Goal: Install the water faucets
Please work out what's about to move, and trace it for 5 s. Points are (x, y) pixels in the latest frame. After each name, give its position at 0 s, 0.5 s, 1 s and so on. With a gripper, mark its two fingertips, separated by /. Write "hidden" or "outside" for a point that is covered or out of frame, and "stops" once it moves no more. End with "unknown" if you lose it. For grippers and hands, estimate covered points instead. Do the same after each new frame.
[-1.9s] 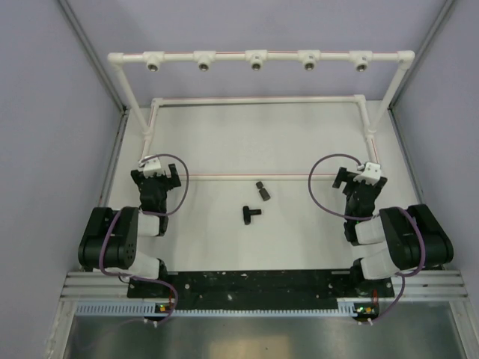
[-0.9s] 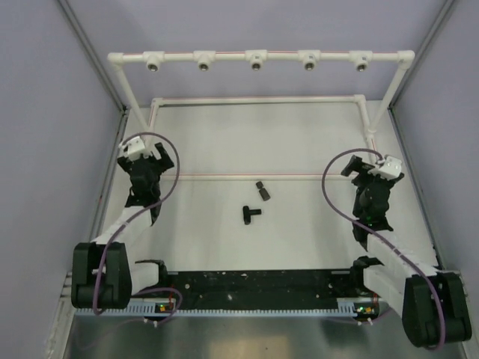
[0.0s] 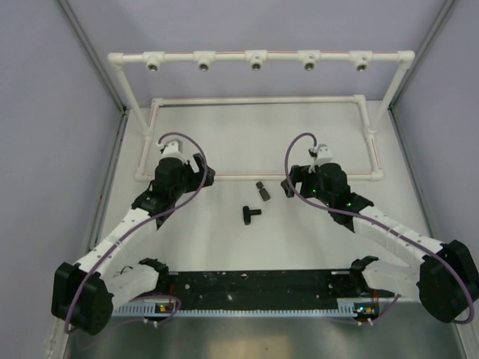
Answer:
black T-shaped faucet body: (250, 215) (250, 215) (250, 215) (250, 215) (250, 215) (248, 216) (241, 221) (239, 222) (239, 222) hidden hidden
robot's left gripper: (190, 177)/(212, 171) (205, 198)/(224, 191) (213, 207)/(230, 200) (221, 210)/(233, 206) (234, 223)/(234, 223) (239, 224)/(239, 224) (231, 224)/(231, 224) (223, 226)/(226, 225) (224, 234)/(236, 233) (229, 228)/(244, 228) (232, 228)/(243, 228)
robot's right gripper: (283, 182)/(303, 180) (266, 206)/(278, 203) (258, 216)/(267, 212) (258, 213)/(263, 211) (252, 200)/(254, 199) (257, 208)/(259, 207) (246, 226)/(248, 225) (247, 232)/(250, 230) (267, 221)/(275, 218) (271, 221)/(279, 219) (271, 221)/(279, 219)

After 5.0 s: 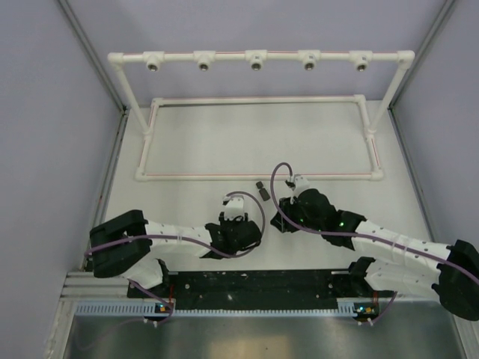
black T-shaped faucet body: hidden hidden (251, 215) (254, 221) (256, 222) (257, 222) (257, 222) (257, 222) (257, 221) (258, 220) (259, 216)
robot's left gripper: (233, 228)/(243, 228) (234, 230)/(240, 231) (242, 221)/(248, 224) (245, 228)/(250, 231) (251, 227)/(256, 231) (248, 229)/(253, 233) (247, 228)/(252, 232) (249, 229)/(254, 233) (247, 225)/(252, 229) (242, 211)/(258, 222) (236, 203)/(253, 217)
robot's right gripper: (271, 221)/(279, 219) (272, 221)/(279, 219) (258, 221)/(270, 214) (256, 218)/(267, 213) (262, 224)/(270, 213) (262, 224)/(269, 213) (260, 229)/(266, 220) (259, 229)/(264, 219) (260, 223)/(261, 221) (263, 222)/(265, 221) (265, 218)/(268, 217)

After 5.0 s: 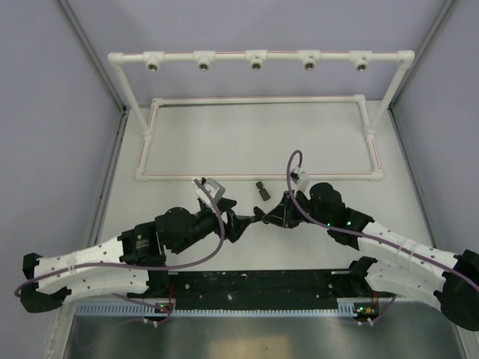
black T-shaped faucet body: (259, 215) (252, 214) (248, 213) (247, 211) (245, 208) (240, 203) (235, 198) (240, 202) (246, 205) (248, 204) (250, 204)
robot's left gripper: (235, 202)/(252, 217) (234, 198)/(250, 218) (238, 200)/(253, 222) (240, 195)/(255, 211) (250, 201)/(254, 206) (248, 199)/(253, 203) (231, 189)/(237, 191) (236, 191)/(242, 193) (242, 196)/(248, 199) (247, 195)/(253, 198) (247, 195)/(253, 197)
robot's right gripper: (265, 217)/(267, 217) (258, 215)/(259, 215) (254, 214)/(254, 214) (254, 213)/(254, 214) (254, 211)/(254, 211) (256, 208)/(260, 209) (268, 208)/(274, 199) (254, 217)/(261, 200) (251, 209)/(259, 193) (249, 208)/(255, 196) (249, 207)/(254, 197)

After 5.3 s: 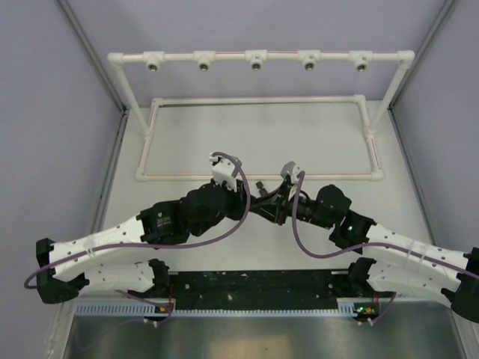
black T-shaped faucet body: (251, 203) (250, 204) (258, 191) (260, 187) (260, 187) (259, 191) (258, 193) hidden hidden hidden hidden
robot's left gripper: (247, 195)/(253, 197) (235, 182)/(258, 190) (228, 182)/(245, 190) (249, 181)/(264, 191) (258, 177)/(270, 185) (262, 177)/(271, 184) (265, 177)/(269, 180) (266, 182)/(270, 185) (267, 188)/(271, 192) stops
robot's right gripper: (250, 204)/(251, 202) (252, 208)/(254, 205) (263, 193)/(264, 192) (262, 188)/(261, 188) (263, 189)/(262, 189) (258, 195)/(257, 195) (259, 197)/(257, 196) (257, 208)/(255, 204) (260, 214)/(259, 210) stops

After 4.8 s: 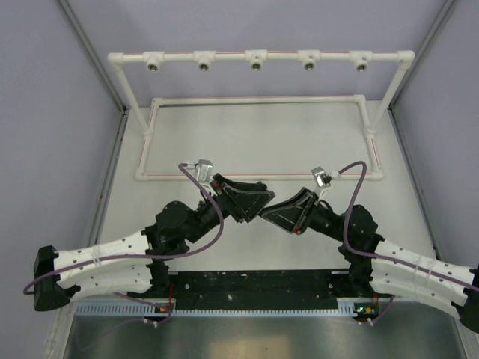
black T-shaped faucet body: hidden hidden hidden hidden hidden hidden hidden (223, 199) (210, 193) (209, 198) (206, 201)
robot's left gripper: (265, 186)/(273, 192) (265, 185)/(270, 190) (268, 187)/(274, 191) (267, 188)/(272, 190) (268, 187)/(274, 190) (270, 188)/(274, 190) (256, 186)/(259, 188) (228, 175)/(230, 175) (221, 178)/(224, 176) (218, 182)/(221, 181) (214, 183)/(217, 182)
robot's right gripper: (262, 212)/(261, 210) (260, 211)/(259, 208) (258, 212)/(258, 209) (258, 211)/(258, 209) (255, 211)/(255, 208) (255, 211)/(255, 208) (261, 211)/(263, 201) (274, 198)/(277, 197) (266, 193)/(280, 189) (259, 193)/(271, 188) (258, 194)/(266, 190)

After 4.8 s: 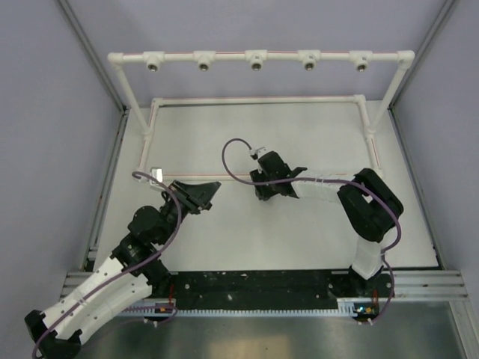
black T-shaped faucet body: (206, 200) (205, 202) (205, 202) (205, 206) (205, 209) (206, 207) (209, 199) (211, 192) (212, 187) (215, 188) (216, 188)
dark faucet handle with knob: (263, 191) (263, 191) hidden hidden hidden hidden hidden (254, 194) (240, 203) (236, 206) (234, 206)
robot's left gripper: (215, 183)/(218, 182) (214, 184)/(217, 183) (215, 185)/(218, 183) (214, 190)/(217, 189) (215, 195)/(218, 194) (215, 196)/(218, 194) (215, 195)/(218, 194) (222, 176)/(224, 174) (224, 170)/(226, 168) (228, 170)/(231, 168) (231, 171)/(233, 170)
robot's right gripper: (257, 194)/(267, 190) (260, 194)/(265, 192) (265, 204)/(271, 201) (263, 230)/(268, 225) (263, 234)/(272, 225) (265, 235)/(272, 227) (267, 228)/(270, 225) (255, 203)/(258, 198) (242, 210)/(245, 206) (238, 214)/(240, 210) (234, 212)/(237, 208)

